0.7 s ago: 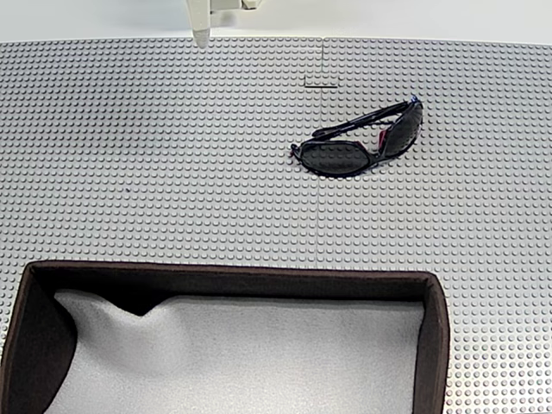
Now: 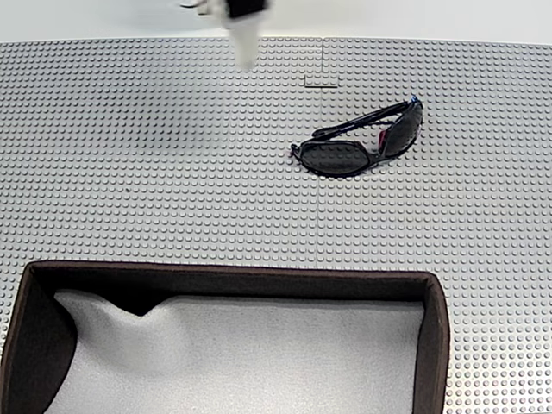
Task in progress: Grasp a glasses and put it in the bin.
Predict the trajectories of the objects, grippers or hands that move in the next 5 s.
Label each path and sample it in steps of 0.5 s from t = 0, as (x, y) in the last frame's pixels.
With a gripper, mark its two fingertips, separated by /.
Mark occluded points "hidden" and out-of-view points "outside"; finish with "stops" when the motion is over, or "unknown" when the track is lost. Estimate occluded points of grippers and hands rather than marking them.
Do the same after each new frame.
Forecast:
black sunglasses: (361, 141) (361, 141) (361, 141) (360, 139) (348, 139) (352, 146) (326, 168) (240, 213) (203, 216) (222, 151) (241, 86)
white robot gripper: (247, 69)/(246, 62) (309, 100)/(296, 85) (371, 132)/(345, 108) (379, 161)/(352, 123) (368, 173)/(352, 142) (380, 173)/(370, 159) (348, 198)/(343, 189) (241, 260)/(243, 253) (199, 275)/(202, 266) (231, 203)/(231, 191) (262, 130)/(260, 115)

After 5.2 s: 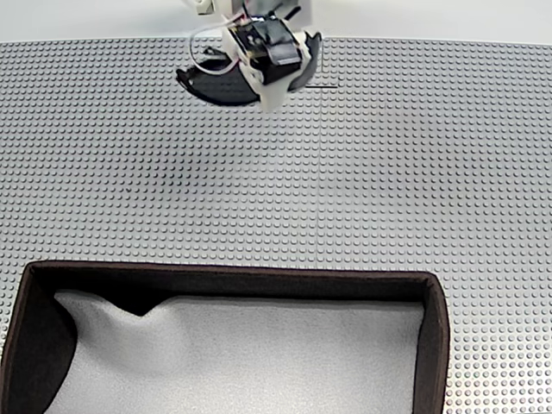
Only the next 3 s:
black sunglasses: (251, 72) (269, 134) (230, 209) (182, 242) (162, 256) (150, 268) (140, 278)
white robot gripper: (270, 111)/(267, 97) (284, 178)/(281, 163) (248, 264)/(249, 253) (177, 308)/(179, 306) (142, 315)/(147, 317) (117, 316)/(127, 322) (97, 317)/(110, 325)

